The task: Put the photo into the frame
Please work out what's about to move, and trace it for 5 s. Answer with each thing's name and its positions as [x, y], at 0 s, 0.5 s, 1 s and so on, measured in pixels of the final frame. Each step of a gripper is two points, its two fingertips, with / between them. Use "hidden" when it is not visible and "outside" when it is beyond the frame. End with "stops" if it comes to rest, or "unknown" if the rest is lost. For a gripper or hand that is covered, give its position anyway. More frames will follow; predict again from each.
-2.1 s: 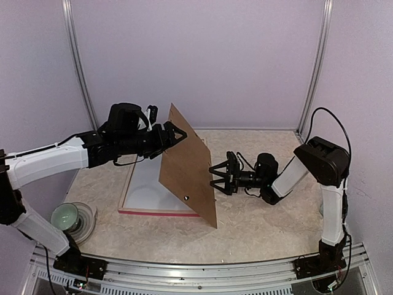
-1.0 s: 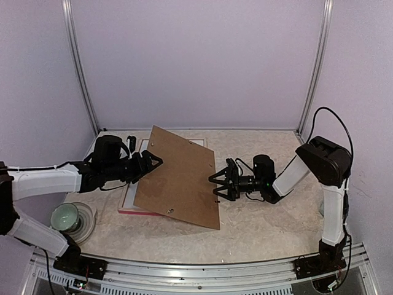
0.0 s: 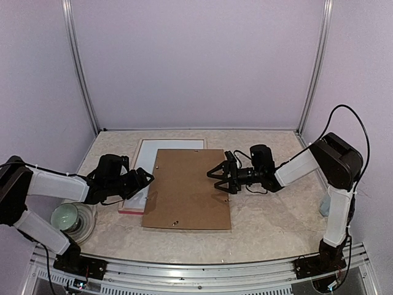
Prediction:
brown backing board: [189, 186] [189, 186] [189, 186] [188, 186] [189, 185] [192, 181] [193, 168] [197, 160] [206, 164] [208, 170] [208, 167]
red-edged wooden picture frame: [170, 175] [170, 175] [170, 175] [170, 175] [170, 175] [171, 174] [174, 174] [182, 181] [191, 190] stops
robot's left gripper: [141, 187]/[153, 177] [129, 176]/[142, 167] [121, 179]/[135, 170] [125, 181]/[138, 173] [127, 181]/[138, 174] [128, 180]/[134, 177] [131, 181]/[134, 180] [145, 192]/[148, 191] [147, 199]/[152, 197] [141, 181]/[150, 176] [144, 186]/[154, 183]
robot's right gripper: [208, 174]/[215, 185] [224, 163]/[232, 174] [222, 174]/[232, 184] [222, 179]/[225, 184] [225, 181]/[225, 181] [229, 175]/[229, 175] [230, 159]/[230, 159] [235, 149]/[235, 149] [245, 156]/[245, 156] [246, 163]/[246, 163] [246, 160]/[246, 160]

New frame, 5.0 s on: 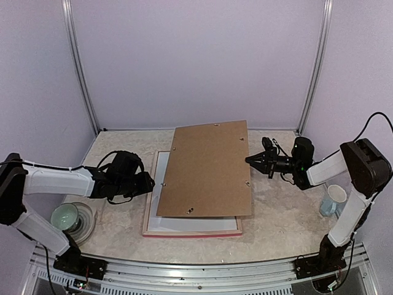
brown backing board: [208, 167] [203, 169] [200, 172] [198, 184] [197, 184] [195, 183] [195, 183] [194, 184] [194, 185] stops
robot's right gripper: [246, 160]/[246, 160] [242, 161]/[242, 161] [239, 164]/[239, 164] [234, 175]/[234, 175] [233, 176]/[233, 177] [230, 174]/[230, 175] [229, 175]/[229, 175] [229, 174]/[229, 174] [230, 176]/[230, 177] [227, 178]/[227, 178] [226, 175]/[227, 179]

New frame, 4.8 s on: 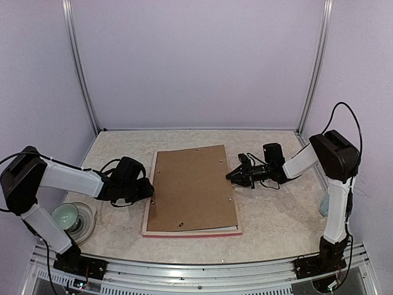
robot's left gripper: [144, 193]/[153, 189] [145, 194]/[155, 191] [145, 194]/[155, 191] [145, 195]/[154, 192] [145, 196]/[155, 192] [146, 188]/[155, 185] [142, 177]/[152, 174] [149, 149]/[159, 147] [151, 157]/[161, 155] [144, 160]/[154, 158] [146, 185]/[157, 184]
robot's right gripper: [226, 177]/[227, 180] [225, 173]/[229, 178] [222, 179]/[228, 183] [221, 183]/[229, 185] [224, 180]/[234, 180] [218, 161]/[230, 161] [210, 152]/[222, 151] [212, 169]/[224, 168] [211, 162]/[223, 161] [209, 161]/[221, 161] [202, 179]/[216, 174]

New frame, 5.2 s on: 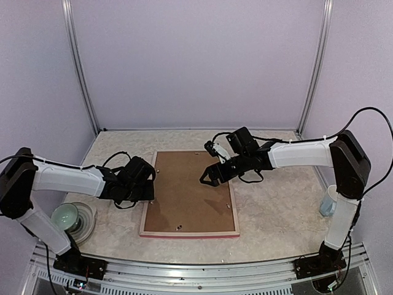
robot's left gripper: [141, 191]/[153, 190] [141, 197]/[152, 197] [141, 197]/[152, 197] [143, 197]/[151, 197] [145, 199]/[150, 199] [145, 197]/[152, 197] [146, 196]/[151, 196] [145, 197]/[153, 196] [140, 202]/[149, 202] [141, 198]/[150, 197] [144, 200]/[154, 199]
robot's right gripper: [201, 181]/[214, 175] [200, 188]/[212, 182] [197, 194]/[208, 188] stops

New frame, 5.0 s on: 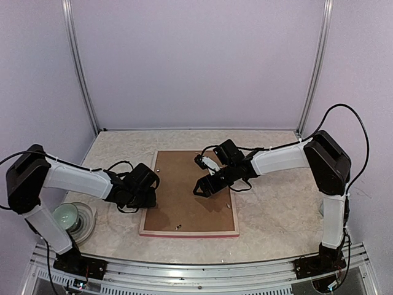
robot's right gripper: [194, 193]/[206, 187] [194, 194]/[206, 187] [194, 194]/[206, 187] [193, 193]/[205, 187] [193, 193]/[205, 187] [196, 190]/[212, 181] [215, 190]/[234, 178] [226, 203]/[244, 192] [232, 198]/[252, 186] [233, 201]/[252, 189] [231, 202]/[250, 190]

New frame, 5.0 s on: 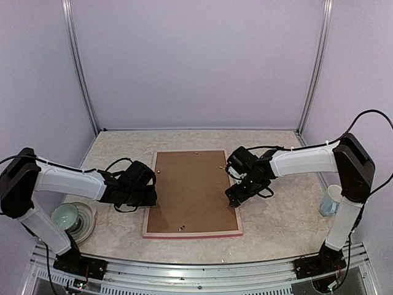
robot's right gripper: [231, 202]/[250, 190] [229, 203]/[248, 192] [229, 203]/[248, 192] [232, 204]/[251, 192] [231, 207]/[250, 195] [225, 205]/[244, 193] [225, 202]/[243, 192] [227, 199]/[243, 193] [229, 199]/[242, 194] [231, 198]/[246, 193] [232, 197]/[247, 192]

